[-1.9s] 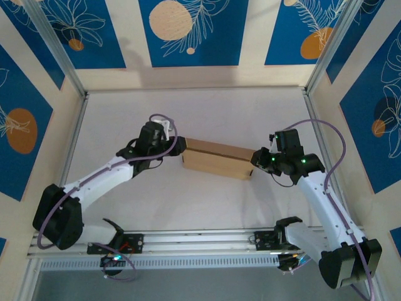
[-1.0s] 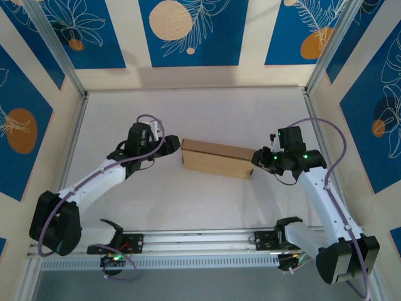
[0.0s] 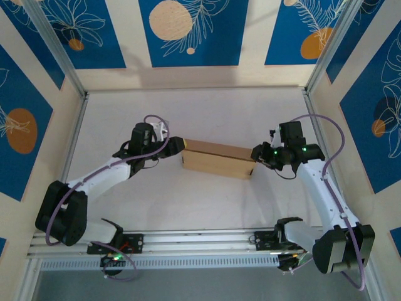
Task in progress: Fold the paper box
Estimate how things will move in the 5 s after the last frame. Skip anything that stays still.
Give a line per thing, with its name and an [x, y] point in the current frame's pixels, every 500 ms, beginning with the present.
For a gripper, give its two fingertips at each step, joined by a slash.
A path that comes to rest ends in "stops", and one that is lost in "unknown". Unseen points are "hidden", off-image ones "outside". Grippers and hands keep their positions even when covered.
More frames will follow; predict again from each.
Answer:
brown cardboard box: [218, 159] [218, 158] [218, 157] [216, 154] [214, 151] [214, 151] [215, 151] [218, 151] [215, 151] [209, 151] [203, 152]
robot's left gripper: [180, 145]/[185, 143] [182, 146]/[184, 145] [176, 147]/[183, 145] [172, 146]/[179, 143] [175, 141]/[180, 139] [166, 134]/[173, 133] [170, 137]/[179, 135] [179, 136]/[185, 134] [181, 138]/[187, 136] [181, 135]/[183, 134] [167, 136]/[169, 135]
robot's right gripper: [253, 156]/[258, 159] [253, 155]/[259, 158] [253, 153]/[258, 156] [249, 150]/[254, 153] [249, 149]/[252, 150] [248, 145]/[255, 147] [249, 141]/[260, 145] [248, 143]/[256, 147] [248, 143]/[254, 146] [247, 143]/[251, 145] [235, 138]/[239, 139]

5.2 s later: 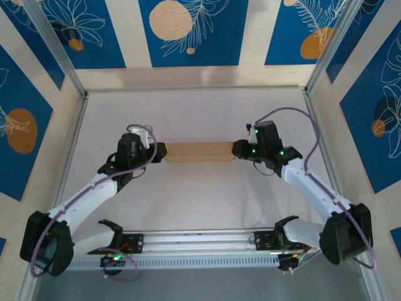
brown cardboard box: [200, 152] [200, 162] [200, 168] [201, 167] [201, 162] stops
robot's left gripper: [164, 146]/[167, 146] [162, 155]/[168, 154] [160, 157]/[170, 155] [166, 166]/[175, 163] [169, 158]/[175, 155] [160, 159]/[177, 152] [127, 120]/[152, 122] [122, 147]/[144, 150] [119, 151]/[140, 152] [122, 141]/[143, 143] [124, 141]/[145, 144]
robot's right gripper: [233, 148]/[237, 149] [230, 157]/[240, 158] [233, 159]/[244, 162] [227, 168]/[237, 171] [226, 156]/[235, 159] [223, 152]/[242, 159] [234, 116]/[258, 116] [233, 134]/[255, 128] [254, 148]/[276, 147] [254, 136]/[274, 135] [250, 141]/[269, 138]

